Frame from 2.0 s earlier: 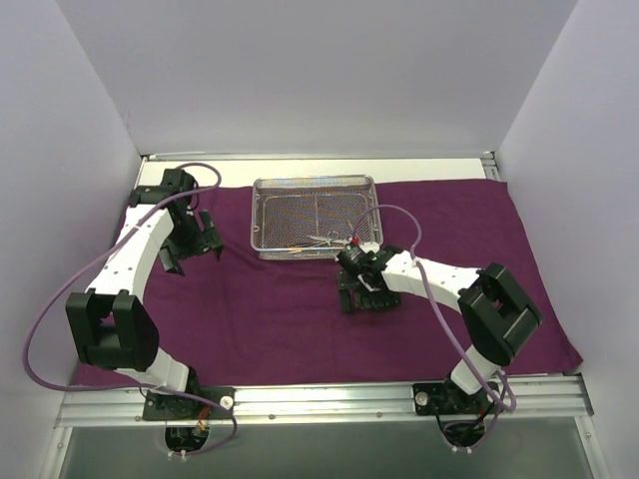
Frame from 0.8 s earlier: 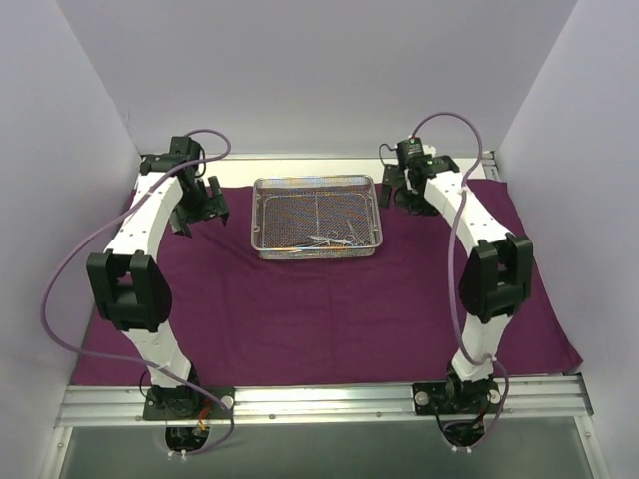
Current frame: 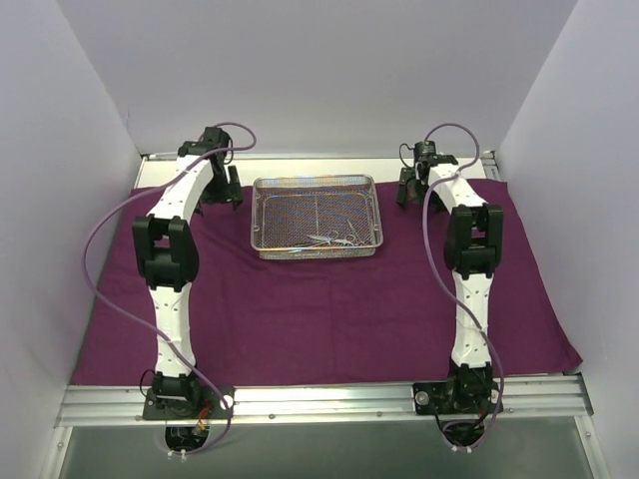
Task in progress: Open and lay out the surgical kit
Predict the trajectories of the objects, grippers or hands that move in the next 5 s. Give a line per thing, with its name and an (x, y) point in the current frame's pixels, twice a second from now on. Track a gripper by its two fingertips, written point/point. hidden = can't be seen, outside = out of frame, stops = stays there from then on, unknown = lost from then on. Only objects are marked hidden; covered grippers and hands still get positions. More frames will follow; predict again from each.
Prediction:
wire mesh instrument tray: (316, 217) (316, 217) (316, 217) (316, 217) (316, 217) (316, 217) (316, 217) (316, 217) (316, 217) (323, 216) (330, 216)
robot's left gripper: (202, 215)/(233, 209) (173, 228)/(202, 219) (164, 229)/(193, 219) (149, 236)/(177, 225) (150, 216)/(178, 200) (195, 211)/(223, 195) (217, 233)/(246, 220) (214, 232)/(243, 218) (215, 234)/(244, 219) (215, 234)/(244, 219) (232, 237)/(261, 224)
robot's right gripper: (404, 208)/(432, 212) (412, 201)/(440, 207) (414, 201)/(442, 208) (414, 201)/(442, 207) (414, 199)/(442, 206) (359, 182)/(388, 185) (331, 213)/(351, 210) (339, 227)/(349, 225) (336, 235)/(345, 234) (336, 235)/(343, 234) (350, 208)/(375, 207)

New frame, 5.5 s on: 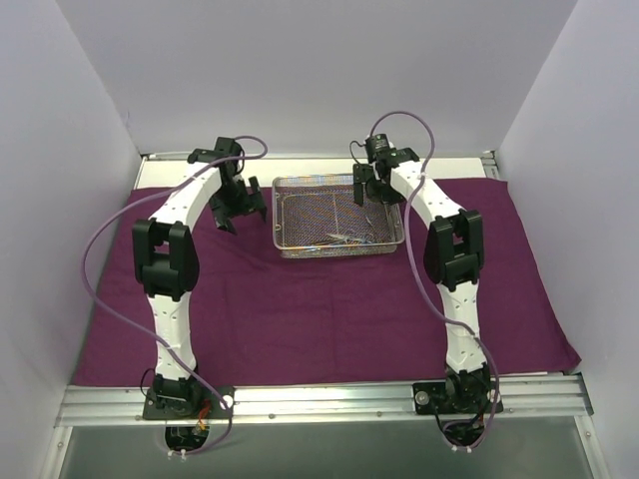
wire mesh instrument tray: (337, 216) (337, 216) (337, 215) (332, 218) (321, 229) (311, 239) (314, 248) (337, 248) (365, 250) (366, 262) (363, 263)
long steel ring-handled forceps: (351, 242) (351, 242) (351, 241) (346, 245) (336, 256) (327, 267) (329, 277) (354, 277) (382, 276) (385, 282) (383, 281)
steel surgical scissors: (349, 237) (349, 237) (349, 237) (345, 241) (335, 252) (325, 263) (327, 273) (352, 272) (379, 272) (381, 279) (379, 279)
robot's left gripper: (236, 234)/(265, 222) (254, 224)/(282, 213) (270, 225)/(284, 219) (275, 217)/(277, 216) (253, 211)/(255, 210) (228, 247)/(231, 246) (246, 261)/(249, 260) (260, 259)/(263, 259) (301, 274)/(305, 273) (304, 295)/(312, 295) (301, 298)/(324, 303)
robot's right gripper: (363, 204)/(388, 204) (382, 189)/(410, 192) (377, 204)/(400, 206) (384, 203)/(387, 203) (367, 196)/(370, 196) (351, 213)/(354, 213) (377, 240)/(380, 239) (389, 243)/(392, 243) (420, 224)/(425, 223) (411, 235)/(417, 234) (397, 228)/(410, 226)

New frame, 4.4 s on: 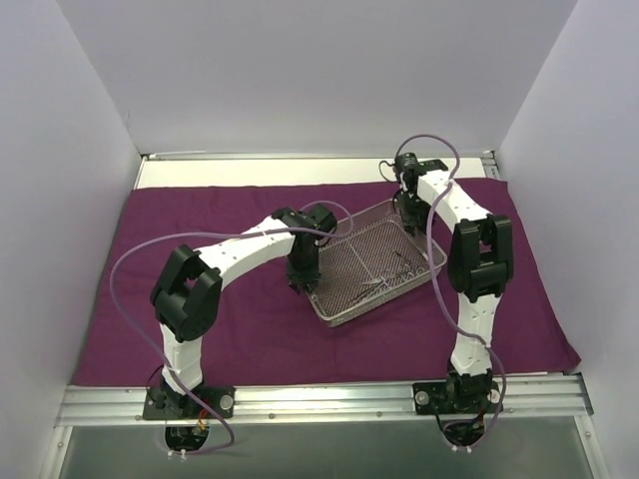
long steel ring-handled forceps: (386, 282) (381, 282) (389, 275) (391, 273) (391, 273) (391, 273) (390, 276) (389, 279) (366, 247) (356, 226) (380, 239)
robot's left gripper: (304, 294)/(312, 294) (301, 297)/(317, 299) (297, 279)/(327, 284) (286, 256)/(314, 257) (286, 251)/(312, 250) (287, 253)/(313, 251) (287, 252)/(312, 251) (287, 251)/(313, 249) (300, 246)/(325, 243) (311, 233)/(332, 232) (294, 235)/(316, 235)
robot's right gripper: (413, 235)/(418, 233) (404, 233)/(411, 231) (383, 199)/(411, 199) (384, 236)/(391, 236) (386, 260)/(394, 262) (380, 262)/(388, 264) (380, 271)/(385, 273) (381, 266)/(381, 266) (371, 235)/(371, 235) (349, 199)/(349, 199) (354, 226)/(367, 226)

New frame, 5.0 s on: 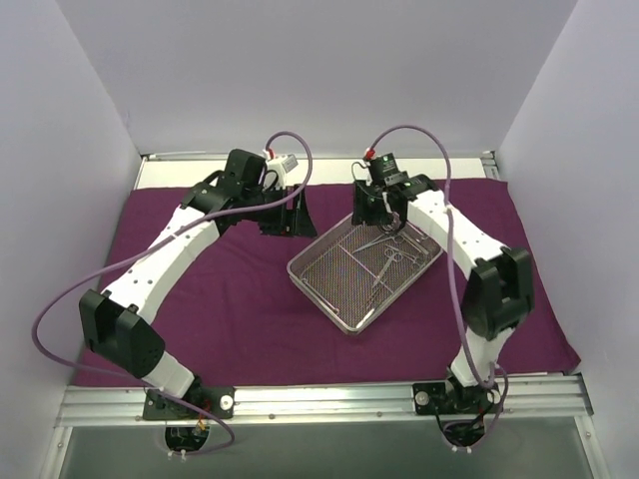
long steel ring-handled forceps: (380, 239) (380, 239) (380, 239) (376, 242) (366, 237) (348, 225) (336, 230) (328, 242) (328, 245) (327, 249) (287, 245)
robot's left gripper: (294, 234)/(317, 234) (289, 244)/(311, 243) (284, 245)/(307, 246) (282, 243)/(304, 243) (285, 244)/(307, 242) (302, 236)/(321, 231) (295, 233)/(311, 224) (291, 231)/(307, 220) (298, 238)/(311, 227) (311, 234)/(313, 232) (266, 237)/(266, 237)
robot's right gripper: (354, 224)/(365, 224) (365, 227)/(380, 233) (372, 238)/(384, 245) (373, 243)/(376, 245) (364, 245)/(366, 245) (347, 237)/(350, 237) (343, 234)/(345, 233) (333, 251)/(335, 250) (331, 253)/(333, 252) (330, 255)/(331, 254) (326, 240)/(344, 231)

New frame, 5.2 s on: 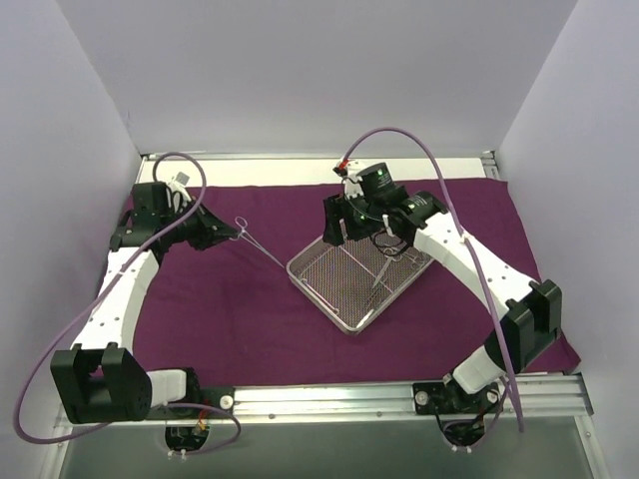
long steel ring-handled forceps: (255, 241) (206, 251) (204, 246) (205, 240) (204, 245) stops
steel surgical scissors: (385, 266) (385, 266) (385, 266) (385, 266) (385, 266) (385, 266) (385, 266) (385, 266) (386, 267) (364, 259) (335, 248)
robot's left gripper: (236, 232)/(236, 232) (191, 247)/(191, 247) (188, 244)/(188, 243) (187, 239)/(187, 237) (184, 254)/(188, 243) (168, 266)/(181, 248) (210, 251)/(229, 238) (215, 248)/(235, 235) (213, 244)/(232, 232) (234, 232)/(251, 220) (287, 227)/(300, 216)
robot's right gripper: (327, 240)/(345, 233) (326, 248)/(344, 242) (326, 257)/(343, 252) (330, 254)/(347, 250) (331, 253)/(349, 249) (354, 243)/(375, 244) (380, 249)/(399, 254) (373, 273)/(388, 276) (382, 274)/(384, 275) (369, 259)/(371, 259) (339, 255)/(341, 255)

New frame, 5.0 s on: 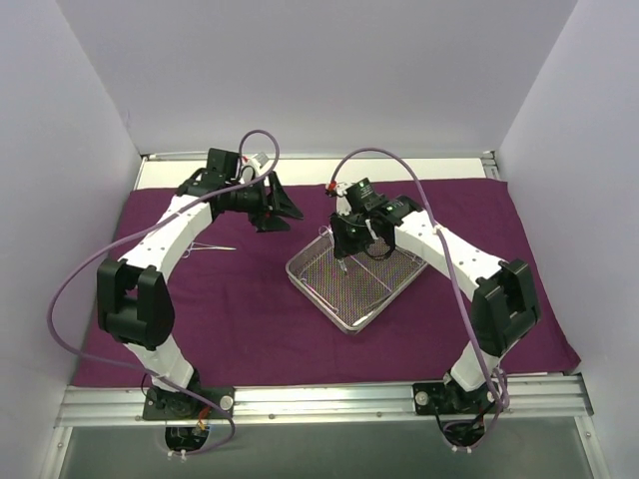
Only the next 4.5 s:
steel surgical scissors: (333, 247) (328, 261) (323, 276) (322, 277) (322, 277) (323, 276) (327, 271) stops
robot's left gripper: (290, 228)/(303, 216) (312, 236)/(325, 226) (306, 240)/(320, 230) (263, 235)/(280, 227) (249, 238)/(265, 231) (246, 230)/(256, 225) (254, 232)/(264, 227) (275, 241)/(287, 234) stops
robot's right gripper: (338, 256)/(340, 255) (334, 258)/(335, 257) (334, 257)/(337, 255) (326, 279)/(335, 274) (322, 291)/(331, 286) (327, 286)/(329, 285) (332, 274)/(333, 273) (331, 265)/(338, 261) (327, 271)/(335, 267) (322, 269)/(328, 266)

